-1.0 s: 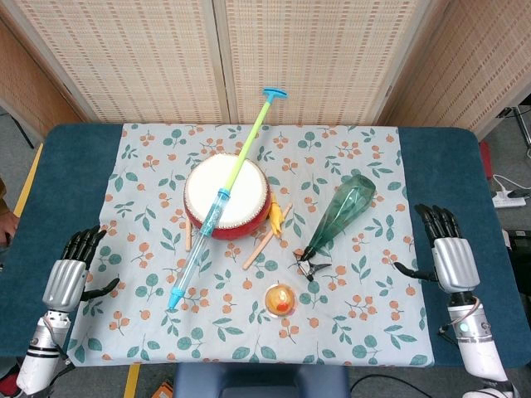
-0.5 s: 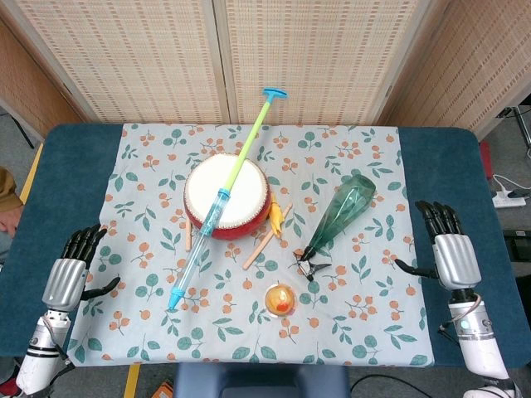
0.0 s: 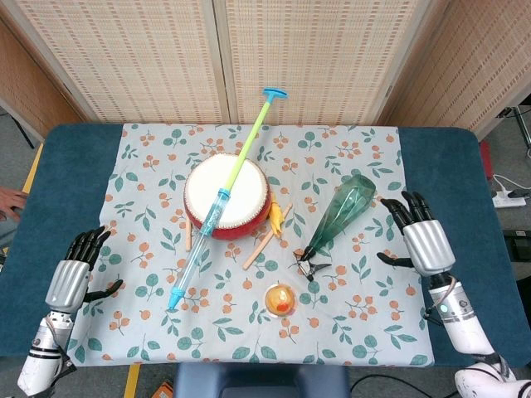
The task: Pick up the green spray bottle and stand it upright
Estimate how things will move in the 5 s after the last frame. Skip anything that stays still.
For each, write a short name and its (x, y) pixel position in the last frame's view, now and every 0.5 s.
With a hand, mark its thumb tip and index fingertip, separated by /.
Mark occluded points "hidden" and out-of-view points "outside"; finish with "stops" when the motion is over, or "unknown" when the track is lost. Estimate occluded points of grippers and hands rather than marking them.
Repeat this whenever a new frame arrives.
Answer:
green spray bottle: (339, 217) (339, 217) (339, 217) (339, 217) (342, 219) (342, 218) (350, 209) (358, 198) (363, 196) (363, 199) (363, 201)
left robot hand: (122, 280)/(110, 231) (123, 279)/(110, 231) (124, 278)/(113, 230) (123, 278)/(111, 230) (123, 279)/(111, 230) (124, 280)/(112, 231) (127, 282)/(116, 233) (130, 284)/(119, 235) (131, 285)/(122, 236) stops
right robot hand: (377, 254)/(381, 200) (355, 253)/(341, 221) (339, 247)/(317, 221) (325, 247)/(306, 225) (322, 246)/(307, 227) (324, 241)/(310, 222) (339, 225)/(333, 202) (357, 215)/(362, 190) (366, 211)/(374, 188) (373, 209)/(379, 188) (375, 205)/(381, 187)

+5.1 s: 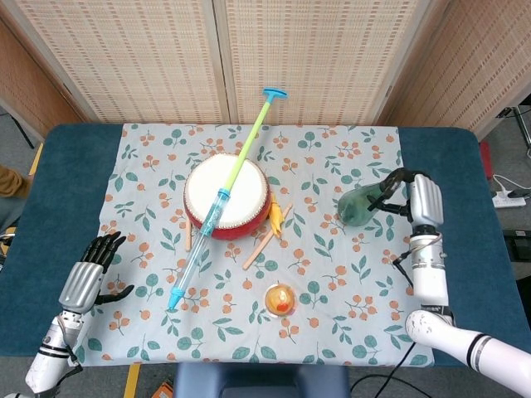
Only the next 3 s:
green spray bottle: (363, 201) (360, 201) (360, 201) (356, 201) stops
right robot hand: (376, 205)/(382, 187) (370, 201)/(376, 182) (366, 198)/(372, 181) (362, 200)/(369, 181) (360, 202)/(368, 179) (359, 205)/(375, 167) (373, 221)/(393, 172)

